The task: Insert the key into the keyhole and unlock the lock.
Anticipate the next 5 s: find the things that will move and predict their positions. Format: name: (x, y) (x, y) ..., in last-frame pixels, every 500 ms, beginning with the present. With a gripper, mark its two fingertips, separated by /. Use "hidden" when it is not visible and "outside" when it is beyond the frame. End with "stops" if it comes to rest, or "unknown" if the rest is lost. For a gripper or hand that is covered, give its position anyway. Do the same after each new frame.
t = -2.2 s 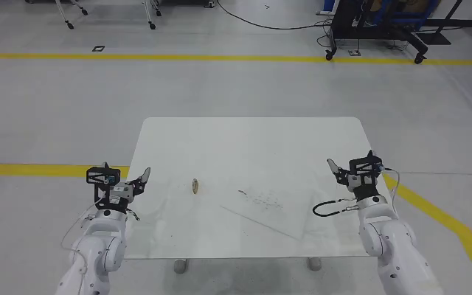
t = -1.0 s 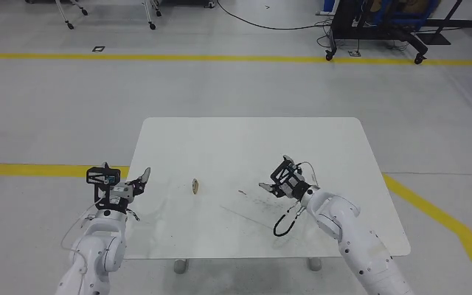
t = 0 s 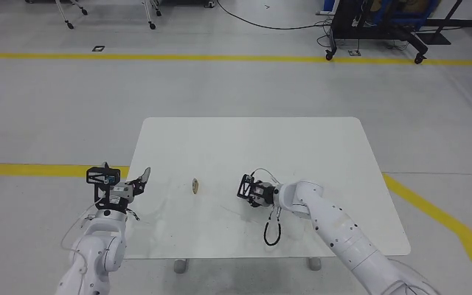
small metal key: hidden hidden (241, 185) (240, 186) (240, 182) (240, 176) (242, 171) (246, 168) (251, 161) (255, 158) (250, 159)
clear plastic sheet: (268, 200) (268, 200) (268, 198) (268, 198) (269, 196) (270, 194) (271, 192) stops
robot's left gripper: (105, 165)/(153, 170) (105, 165)/(153, 170) (105, 165)/(153, 170) (106, 165)/(153, 170) (157, 161)/(195, 185) (191, 154)/(221, 186) (203, 152)/(228, 184) (208, 150)/(230, 180) (207, 137)/(234, 164) (163, 132)/(204, 154) (182, 135)/(218, 154)
robot's right gripper: (240, 198)/(243, 187) (240, 190)/(241, 190) (240, 186)/(241, 186) (240, 186)/(240, 186) (235, 186)/(235, 186) (238, 179)/(238, 178) (242, 170)/(242, 170) (247, 167)/(247, 167) (248, 162)/(248, 161) (257, 161)/(257, 160) (252, 159)/(252, 159)

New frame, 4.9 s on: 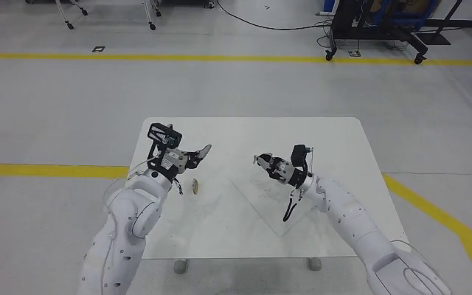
small metal key: (255, 159) (247, 155) (242, 154) (237, 157) (235, 159) (232, 162) (230, 160) (234, 169) (237, 178) stops
robot's left gripper: (171, 127)/(213, 149) (201, 150)/(216, 155) (217, 161)/(225, 161) (228, 167)/(234, 168) (230, 167)/(235, 169) (232, 167)/(232, 167) (231, 164)/(231, 164) (233, 171)/(233, 171) (236, 183)/(236, 183) (237, 187)/(238, 187) (237, 187)/(237, 188)
robot's right gripper: (256, 158)/(256, 158) (251, 151)/(251, 151) (244, 153)/(244, 153) (243, 151)/(243, 151) (236, 157)/(236, 157) (233, 160)/(233, 160) (241, 159)/(234, 159) (244, 164)/(238, 164) (254, 172)/(246, 173) (243, 173)/(240, 174) (240, 176)/(239, 177)

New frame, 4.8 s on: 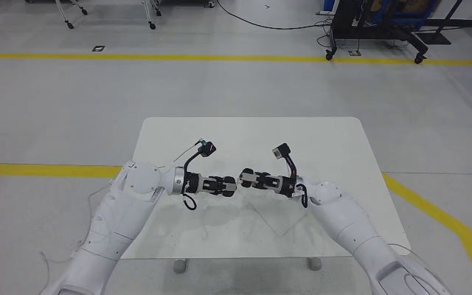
small metal key: (238, 181) (238, 182) (238, 182) (238, 185) (254, 170) (264, 160) stops
robot's left gripper: (237, 187)/(238, 187) (237, 188)/(237, 188) (237, 185)/(237, 185) (236, 182)/(236, 182) (230, 179)/(239, 180) (223, 174)/(240, 178) (170, 179)/(207, 198) (187, 184)/(207, 194) (189, 187)/(202, 191) (191, 183)/(201, 185) (195, 184)/(195, 184)
robot's right gripper: (241, 175)/(240, 176) (238, 178)/(238, 178) (239, 179)/(239, 179) (238, 186)/(238, 186) (250, 174)/(250, 174) (267, 161)/(267, 161) stops

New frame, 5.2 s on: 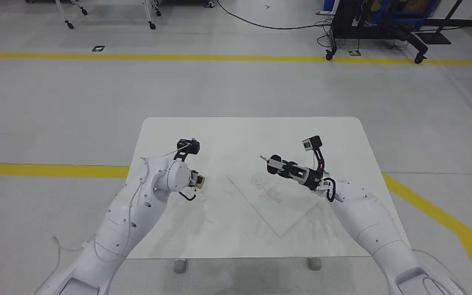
small metal key: (265, 159) (258, 155) (251, 151) (242, 154) (235, 155) (242, 153) (248, 161) (241, 164) stops
brass padlock: (200, 181) (212, 174) (225, 167) (224, 170) (223, 171) (224, 164) (229, 154) (232, 149) (232, 150) (233, 151) (235, 153)
robot's left gripper: (197, 179)/(197, 179) (211, 162)/(211, 162) (224, 166)/(224, 166) (234, 178)/(234, 178) (228, 163)/(228, 163) (231, 157)/(231, 157) (233, 150)/(233, 150) (234, 142)/(235, 142) (236, 145)/(236, 144) stops
robot's right gripper: (267, 161)/(267, 161) (267, 161)/(267, 161) (254, 153)/(254, 153) (237, 153)/(237, 153) (240, 155)/(239, 155) (246, 153)/(245, 153) (252, 163)/(252, 163) (243, 166)/(243, 166) (238, 168)/(238, 168) (240, 164)/(240, 164) (238, 164)/(238, 164)

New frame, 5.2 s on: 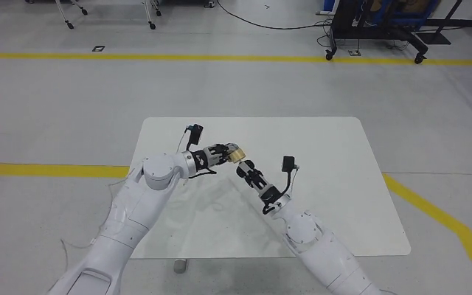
small metal key: (240, 160) (239, 159) (238, 158) (237, 158) (237, 159) (241, 157) (245, 155) (247, 165) (257, 186) (260, 190) (260, 190)
brass padlock: (235, 153) (234, 151) (233, 149) (233, 148) (233, 150) (234, 150) (236, 150) (241, 157) (249, 183) (251, 193) (251, 195)
robot's left gripper: (238, 148)/(238, 148) (238, 148)/(238, 147) (238, 144)/(238, 144) (235, 141)/(235, 141) (238, 143)/(238, 143) (240, 145)/(240, 145) (238, 143)/(238, 143) (242, 149)/(242, 149) (252, 183)/(252, 183) (239, 191)/(261, 177) (232, 151)/(255, 133)
robot's right gripper: (240, 162)/(240, 162) (241, 158)/(242, 161) (242, 160)/(238, 172) (249, 151)/(231, 173) (239, 157)/(233, 164) (236, 160)/(236, 160) (244, 152)/(243, 153) (305, 136)/(272, 157) (315, 135)/(281, 155) stops

